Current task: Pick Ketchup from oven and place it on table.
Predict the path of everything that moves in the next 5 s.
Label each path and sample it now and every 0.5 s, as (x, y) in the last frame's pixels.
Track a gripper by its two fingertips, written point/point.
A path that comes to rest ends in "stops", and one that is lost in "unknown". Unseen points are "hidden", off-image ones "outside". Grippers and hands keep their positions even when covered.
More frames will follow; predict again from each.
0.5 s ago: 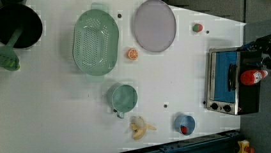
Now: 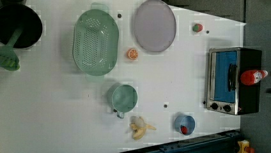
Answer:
red ketchup bottle: (253, 77) (253, 77) (253, 77) (253, 77) (253, 78) (253, 78) (253, 77) (261, 75) (267, 69) (254, 61) (215, 65)
black robot gripper: outside outside outside outside (256, 69)/(257, 88) (254, 70)/(257, 87) (255, 70)/(258, 84) (262, 67)/(267, 82) outside (229, 56)/(248, 56) (204, 66)/(221, 66)

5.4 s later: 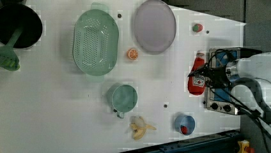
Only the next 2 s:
red ketchup bottle: (197, 76) (180, 82) (177, 84) stops
black robot gripper: (188, 76)/(204, 76) (172, 81)/(186, 83) (182, 73)/(193, 85) (216, 52)/(230, 69) outside

